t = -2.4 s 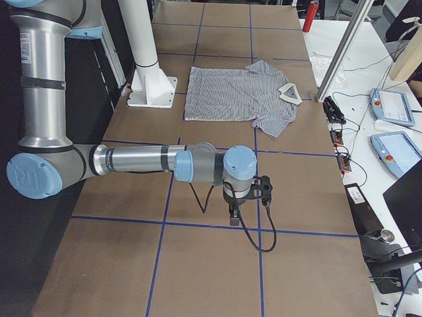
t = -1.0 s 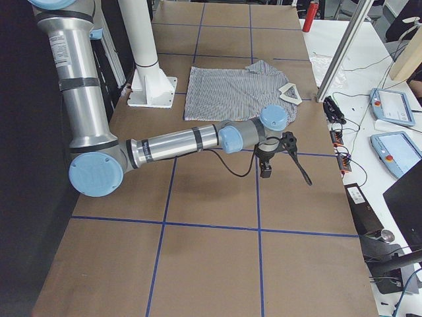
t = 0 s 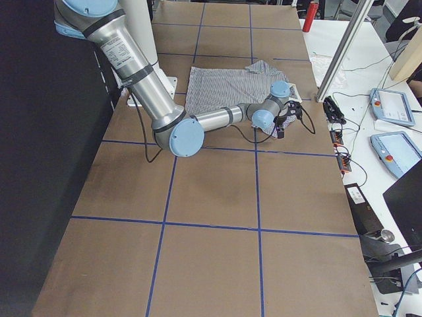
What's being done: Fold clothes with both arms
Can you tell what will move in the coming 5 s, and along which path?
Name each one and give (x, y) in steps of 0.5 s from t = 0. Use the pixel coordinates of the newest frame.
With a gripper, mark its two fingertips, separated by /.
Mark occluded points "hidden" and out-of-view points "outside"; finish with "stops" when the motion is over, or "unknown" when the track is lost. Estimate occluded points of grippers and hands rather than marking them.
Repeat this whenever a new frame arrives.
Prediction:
robot's right gripper: (277, 124)/(279, 138) (274, 128)/(277, 141) (273, 130)/(275, 142) (274, 132)/(275, 138) (277, 129)/(277, 129) (275, 105)/(276, 105) (270, 96)/(270, 98) (275, 94)/(278, 102) (278, 98)/(281, 110) (270, 107)/(273, 120) (265, 106)/(268, 118)

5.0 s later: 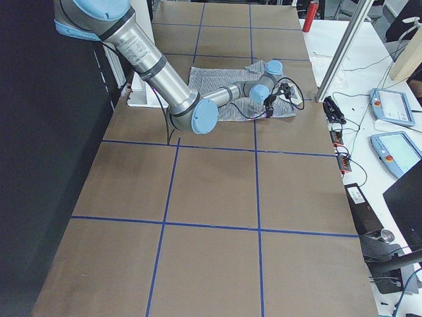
robot's left gripper: outside/(264, 3) outside/(265, 3) outside/(265, 2) outside/(266, 2) outside/(266, 2) outside/(267, 1) outside/(267, 1) outside/(268, 1) outside/(268, 1) outside/(269, 4) (275, 26)/(274, 31)
robot's right gripper: (265, 106)/(268, 117) (261, 96)/(264, 108) (248, 86)/(250, 98) (256, 91)/(260, 102) (264, 101)/(269, 108) (266, 106)/(269, 108) (266, 106)/(266, 106) (257, 106)/(257, 106) (252, 105)/(253, 106) (249, 96)/(255, 105) (258, 92)/(263, 103)

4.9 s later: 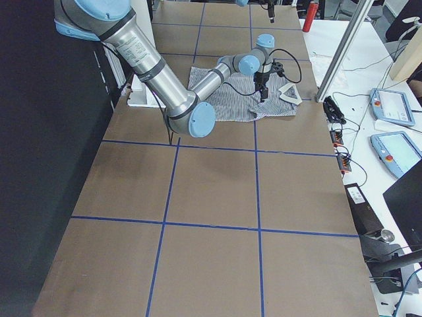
robot's left gripper: (274, 17)/(273, 23) (273, 46)/(274, 52) (268, 56)/(270, 63) (266, 57)/(268, 63) (263, 59)/(264, 66) (263, 61)/(264, 66) (263, 62)/(263, 63) (261, 71)/(261, 71) (264, 82)/(264, 82) (268, 83)/(268, 83) (268, 81)/(272, 84)
robot's right gripper: (256, 92)/(261, 102) (260, 96)/(264, 107) (261, 96)/(264, 107) (261, 95)/(264, 107) (261, 95)/(263, 107) (261, 95)/(263, 107) (261, 96)/(263, 107) (261, 97)/(263, 108) (260, 98)/(262, 110) (260, 99)/(262, 111) (260, 103)/(262, 115)

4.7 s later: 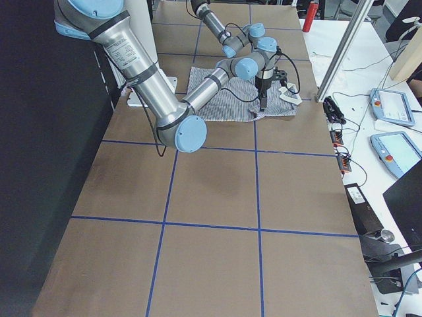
robot's left gripper: (268, 82)/(270, 84) (265, 79)/(269, 84) (251, 62)/(252, 67) (245, 53)/(245, 59) (245, 52)/(245, 58) (244, 52)/(244, 58) (244, 53)/(244, 58) (244, 53)/(244, 58) (244, 52)/(244, 58) (221, 53)/(224, 58) (197, 63)/(201, 69)
robot's right gripper: (260, 100)/(262, 111) (259, 105)/(261, 118) (235, 106)/(233, 119) (201, 105)/(196, 118) (193, 111)/(188, 122) (191, 113)/(186, 124) (187, 117)/(185, 122) (186, 116)/(186, 118) (188, 117)/(188, 117) (192, 114)/(192, 114) (193, 110)/(192, 110)

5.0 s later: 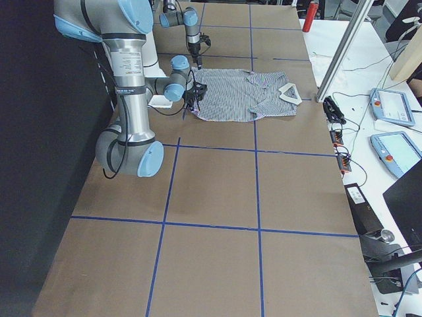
striped polo shirt: (241, 95) (241, 95) (241, 95) (241, 95) (240, 94) (236, 94) (229, 93) (231, 94) (237, 94) (245, 94) (250, 94)
robot's left gripper: (196, 63)/(200, 70) (191, 66)/(194, 72) (191, 66)/(195, 72) (193, 69)/(194, 71) (194, 67)/(194, 67) (190, 60)/(190, 60) (181, 50)/(181, 50) (187, 50)/(187, 50) (217, 53)/(217, 54) (237, 56)/(237, 56) (252, 58)/(252, 58)
robot's right gripper: (193, 110)/(193, 110) (193, 108)/(193, 108) (194, 108)/(194, 108) (194, 108)/(194, 109) (195, 108)/(195, 108) (185, 107)/(185, 107) (170, 104)/(170, 104) (186, 100)/(186, 101) (226, 101)/(226, 102) (256, 104)/(256, 104) (270, 108)/(270, 108)

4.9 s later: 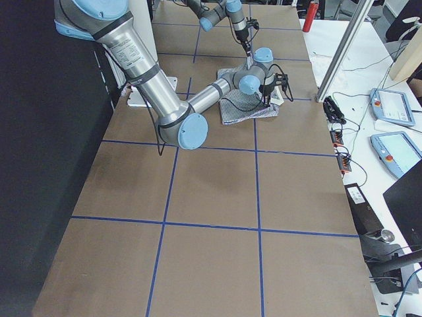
robot's left gripper: (249, 57)/(249, 57) (259, 59)/(259, 59) (262, 60)/(262, 60) (262, 60)/(263, 61) (260, 57)/(264, 62) (255, 55)/(259, 60) stops
robot's right gripper: (268, 106)/(268, 107) (273, 110)/(273, 111) (274, 110)/(274, 110) (274, 109)/(274, 109) (273, 103)/(272, 112) (250, 107)/(247, 119) (236, 113)/(233, 125) (233, 114)/(230, 125) (231, 118)/(229, 124) (228, 122)/(228, 122) (211, 123)/(211, 123)

